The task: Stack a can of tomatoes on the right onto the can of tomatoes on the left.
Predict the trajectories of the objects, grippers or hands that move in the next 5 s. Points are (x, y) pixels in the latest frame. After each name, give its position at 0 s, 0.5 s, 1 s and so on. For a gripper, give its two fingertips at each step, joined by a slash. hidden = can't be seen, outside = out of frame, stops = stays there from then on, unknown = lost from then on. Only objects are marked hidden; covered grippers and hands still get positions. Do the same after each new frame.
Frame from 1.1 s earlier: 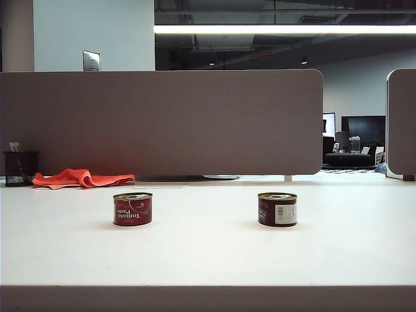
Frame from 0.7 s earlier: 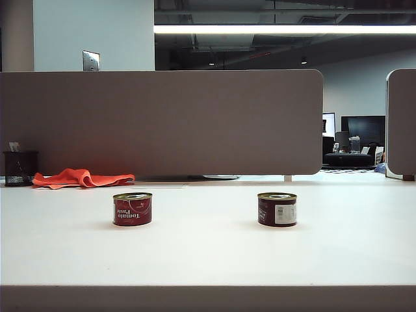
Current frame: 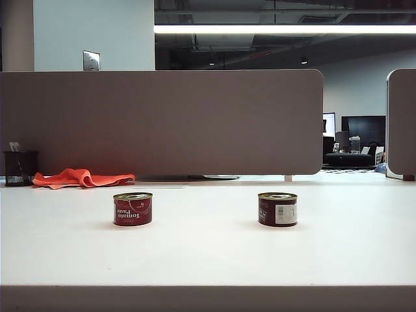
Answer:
dark red tomato can with white barcode label: (278, 209) (278, 209) (278, 209) (278, 209) (278, 209) (278, 209) (275, 204) (265, 180) (211, 132) (146, 139) (135, 179)
left black gripper: outside outside (39, 40)/(67, 27) (36, 40)/(71, 24) (35, 42)/(71, 24) (34, 44)/(70, 27) (34, 45)/(70, 27) (34, 45)/(70, 27) (31, 47)/(67, 31) (20, 55)/(58, 41) (18, 57)/(57, 44)
right black gripper: outside outside (335, 84)/(343, 86) (263, 137)/(304, 142) (258, 179)/(305, 182) (259, 201)/(303, 203) (256, 199)/(296, 199) (248, 176)/(284, 174) (194, 125)/(228, 127) (128, 131)/(166, 135) (113, 167)/(153, 166)

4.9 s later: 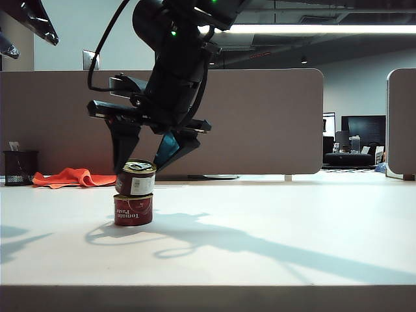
left black gripper: (18, 57)/(57, 44) (16, 52)/(53, 42) (11, 30)/(34, 32) outside outside outside (0, 120)/(6, 115) (0, 131)/(4, 127) outside outside outside
right black gripper: (117, 173)/(155, 171) (115, 124)/(161, 128) (187, 17)/(224, 23) outside outside outside outside outside outside outside outside

